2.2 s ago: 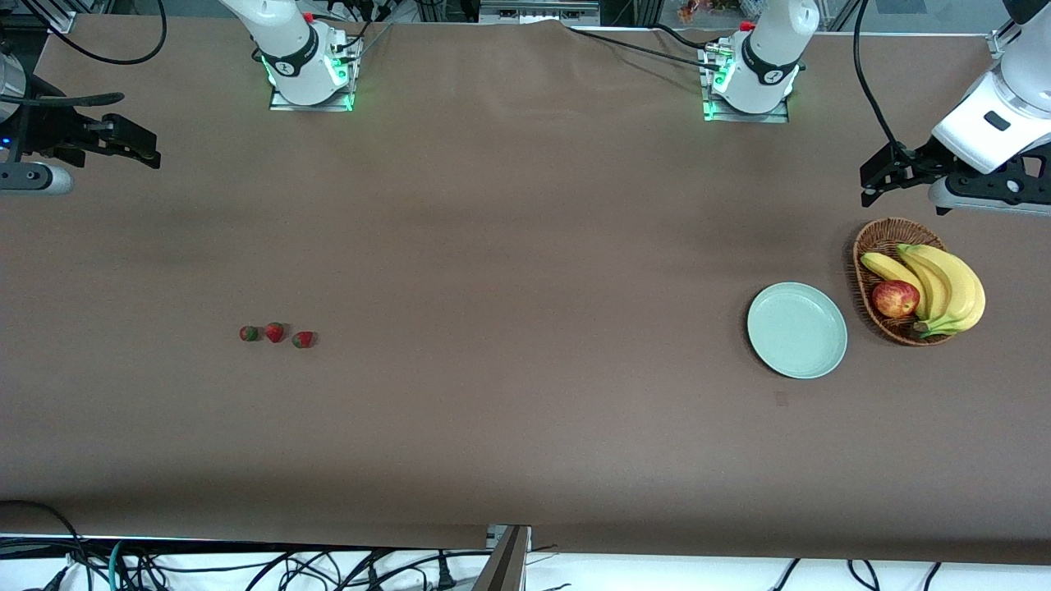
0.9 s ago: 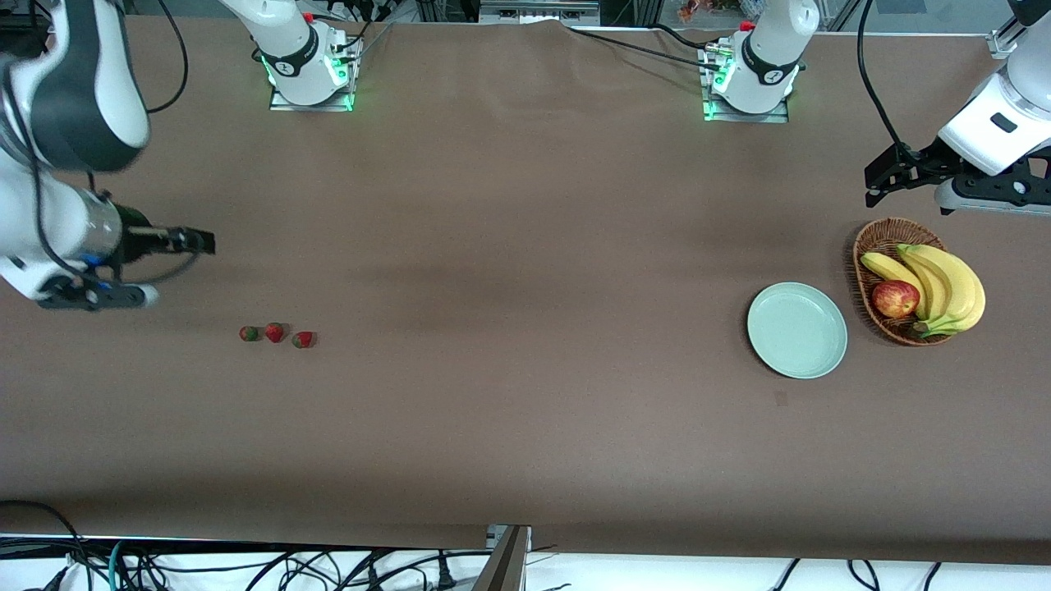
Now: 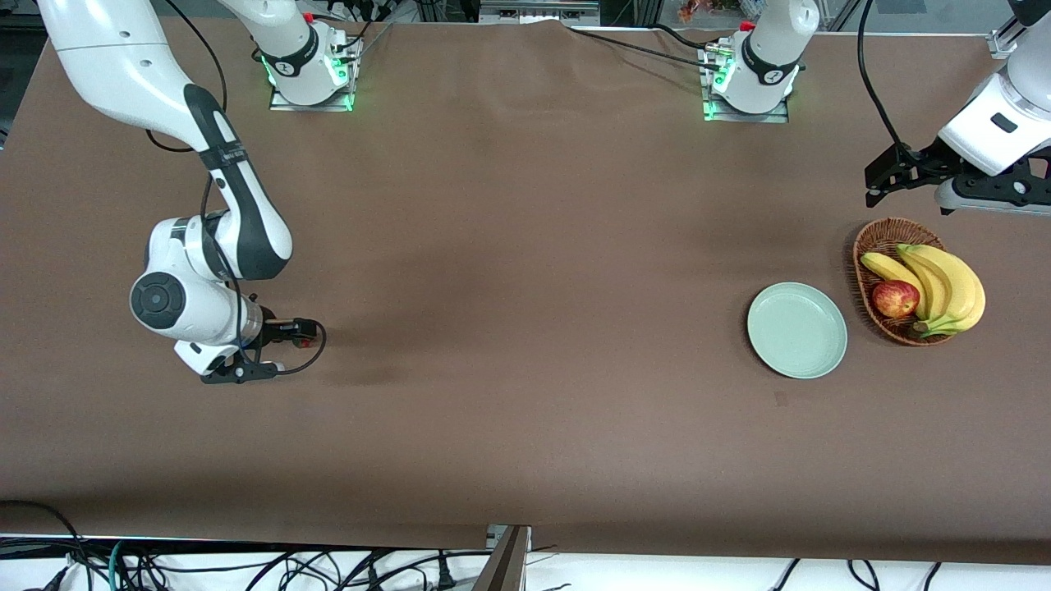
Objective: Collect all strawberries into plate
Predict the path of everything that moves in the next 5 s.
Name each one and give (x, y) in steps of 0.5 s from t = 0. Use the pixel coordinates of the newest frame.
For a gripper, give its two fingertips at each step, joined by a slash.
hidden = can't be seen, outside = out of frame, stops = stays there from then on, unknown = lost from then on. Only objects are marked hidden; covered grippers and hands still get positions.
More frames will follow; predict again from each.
small red strawberry: (304, 340) (304, 340) (304, 340) hidden hidden hidden hidden hidden (619, 307) stops
robot's right gripper: (263, 340)/(307, 336) (285, 347)/(327, 342) (288, 342)/(330, 338) (299, 342)/(318, 340) (311, 351)/(326, 349) (423, 341)/(438, 343) (540, 319)/(554, 321) (598, 297)/(612, 298) (575, 311)/(606, 314) (477, 344)/(523, 346) (353, 347)/(399, 349)

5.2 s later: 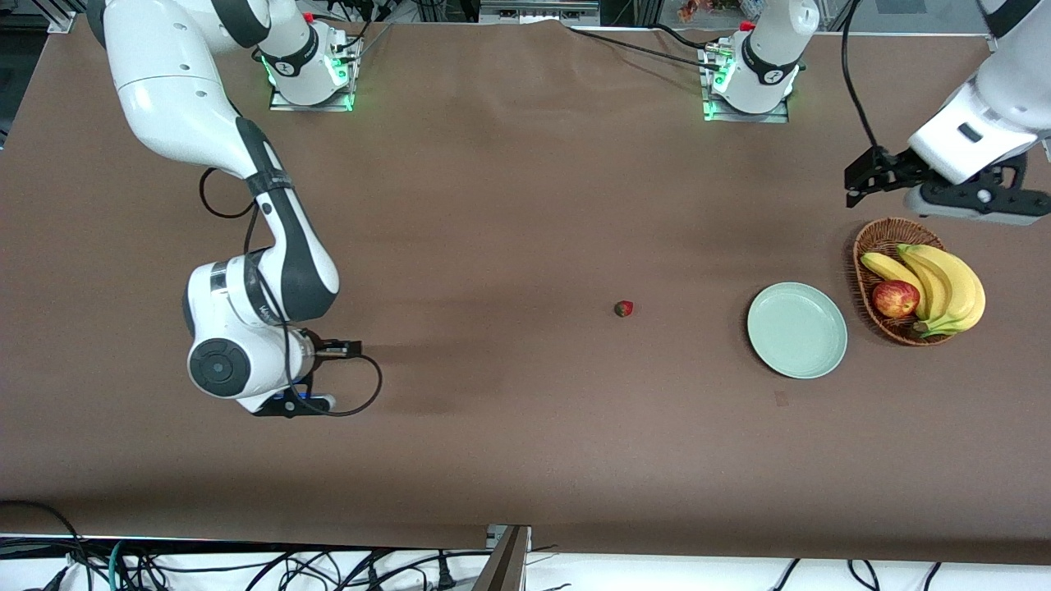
small red strawberry: (624, 309) hidden hidden hidden hidden hidden hidden hidden hidden hidden (805, 340)
bright red strawberry: hidden hidden hidden hidden hidden hidden hidden (424, 340) (529, 323) (575, 315) (583, 346)
robot's left gripper: (849, 203)/(916, 211) (739, 273)/(792, 288) (627, 292)/(669, 309) (611, 300)/(648, 315) (616, 300)/(630, 306) (663, 302)/(679, 307) (797, 313)/(814, 318) (801, 327)/(816, 333) (793, 323)/(823, 336) (794, 304)/(840, 323) (768, 263)/(816, 283)
robot's right gripper: (303, 347)/(350, 347) (264, 340)/(311, 340) (241, 340)/(286, 338) (249, 334)/(293, 331) (255, 328)/(297, 325) (270, 326)/(288, 325) (294, 336)/(309, 336) (427, 333)/(441, 336) (539, 315)/(552, 320) (581, 306)/(594, 311) (547, 321)/(585, 333)

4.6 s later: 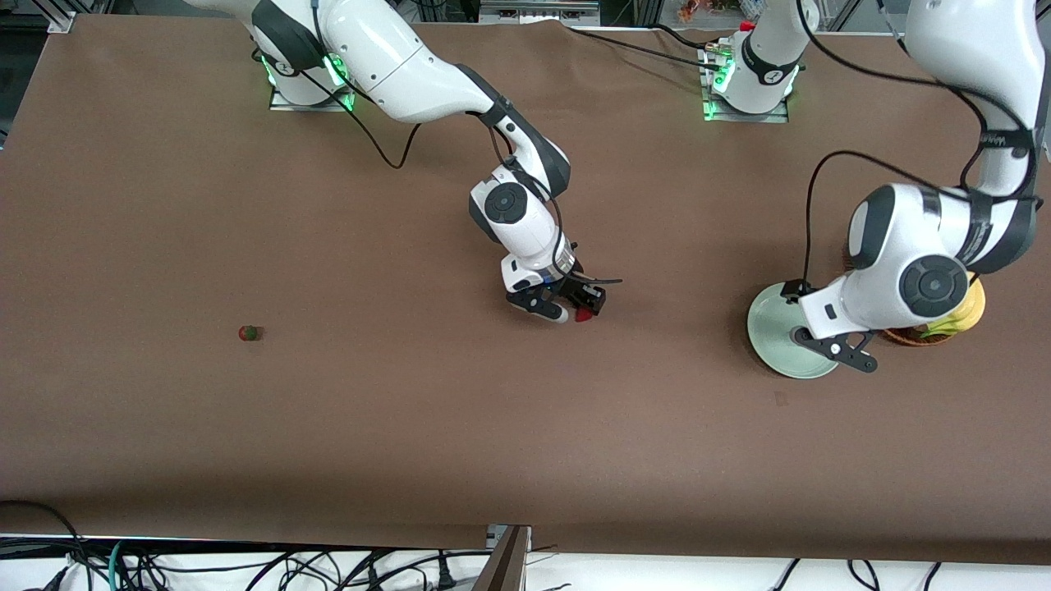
bright red strawberry: (583, 314) (583, 353) (580, 358) (580, 358) hidden hidden hidden hidden hidden hidden hidden
robot's left gripper: (791, 299)/(838, 319) (760, 262)/(808, 282) (686, 280)/(733, 292) (607, 330)/(652, 343) (564, 349)/(604, 364) (567, 351)/(598, 363) (576, 359)/(592, 365) (667, 338)/(685, 343) (777, 324)/(792, 332) (771, 327)/(786, 336) (778, 320)/(813, 344)
robot's right gripper: (579, 306)/(596, 312) (528, 328)/(568, 339) (374, 344)/(419, 344) (265, 348)/(310, 339) (236, 347)/(279, 335) (225, 340)/(266, 328) (238, 334)/(257, 329) (250, 338)/(267, 334) (380, 338)/(397, 340) (529, 318)/(544, 323) (581, 306)/(598, 312)

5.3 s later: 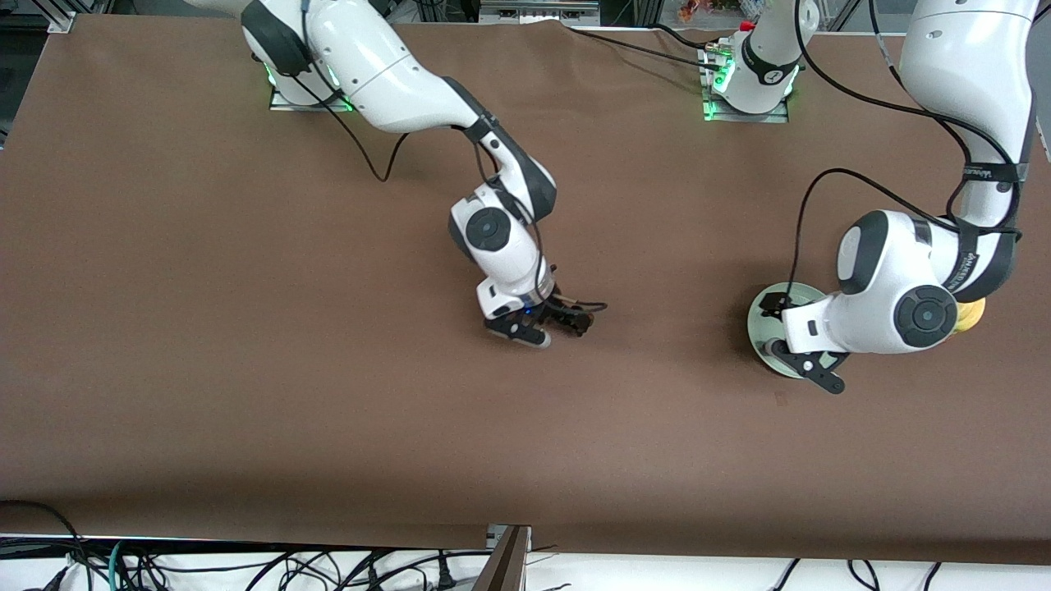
dark strawberry with green top: (583, 317) (583, 317) hidden hidden hidden hidden hidden hidden (782, 304) stops
robot's left gripper: (765, 312)/(806, 339) (649, 306)/(693, 321) (568, 314)/(610, 318) (567, 317)/(600, 318) (578, 318)/(592, 319) (636, 313)/(653, 314) (750, 317)/(766, 321) (783, 307)/(799, 311) (779, 306)/(815, 315) (799, 280)/(855, 293) (848, 219)/(920, 228)
robot's right gripper: (543, 322)/(578, 333) (410, 341)/(458, 341) (280, 321)/(333, 319) (155, 233)/(217, 234) (104, 176)/(169, 181) (108, 163)/(175, 166) (101, 166)/(168, 166) stops

